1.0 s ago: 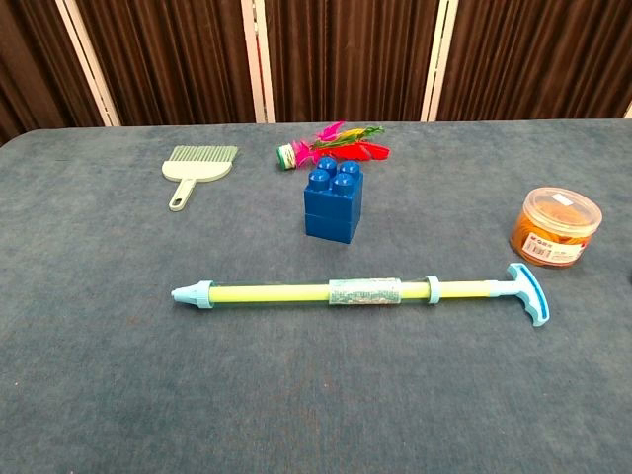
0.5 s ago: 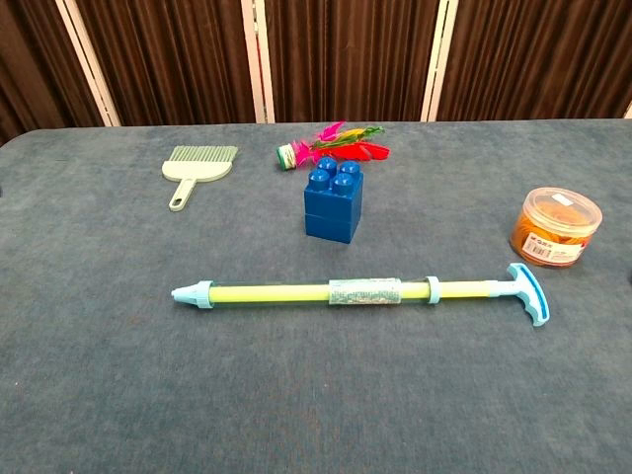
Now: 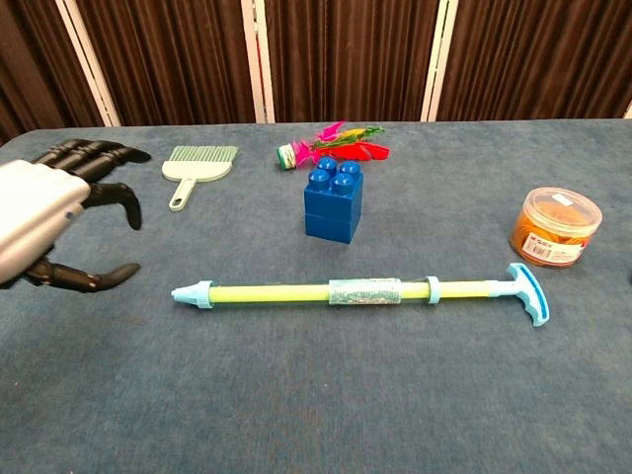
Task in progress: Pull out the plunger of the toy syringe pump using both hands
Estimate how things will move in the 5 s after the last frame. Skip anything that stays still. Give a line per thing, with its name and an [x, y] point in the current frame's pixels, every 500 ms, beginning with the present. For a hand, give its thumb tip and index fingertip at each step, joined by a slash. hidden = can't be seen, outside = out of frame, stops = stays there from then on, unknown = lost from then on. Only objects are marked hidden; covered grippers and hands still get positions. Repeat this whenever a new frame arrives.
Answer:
toy syringe pump: [360, 292] [360, 292] [361, 292] [362, 292] [357, 276] [383, 294] [376, 339] [361, 326] [358, 325] [363, 325] [370, 326]
left robot hand: [138, 267]/[136, 227] [200, 290]/[200, 254] [239, 303]/[239, 270] [247, 315]/[245, 284] [261, 316]/[251, 284] [276, 328]/[266, 294] [255, 363]/[247, 325] [243, 350]/[236, 316] [241, 349]/[234, 318] [244, 348]/[237, 316] [243, 342]/[237, 311]
right robot hand: outside outside outside outside outside outside outside [626, 415]/[594, 321] [586, 395]/[534, 296] [520, 394]/[483, 308] [493, 380]/[483, 317]

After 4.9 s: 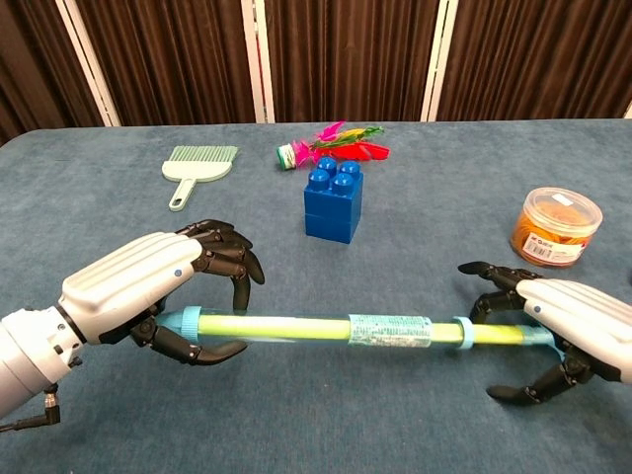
toy syringe pump: [370, 330] [367, 313] [369, 300] [365, 282] [355, 252] [349, 241] [355, 242] [368, 248] [400, 236] [420, 266] [430, 297]
left robot hand: [245, 344]/[239, 313] [234, 336]/[228, 302] [221, 330]/[215, 293] [191, 323]/[189, 287] [139, 302]/[141, 267] [105, 302]/[111, 267] [89, 319]/[99, 280] [103, 321]/[110, 282] [124, 266]/[140, 219] [124, 233]/[140, 178] [102, 226]/[120, 155]
right robot hand: [488, 391]/[473, 321] [515, 334]/[522, 299] [544, 303]/[551, 279] [575, 272]/[581, 253] [614, 232]/[622, 215] [630, 207]/[630, 189] [630, 195]/[630, 177] outside outside outside outside

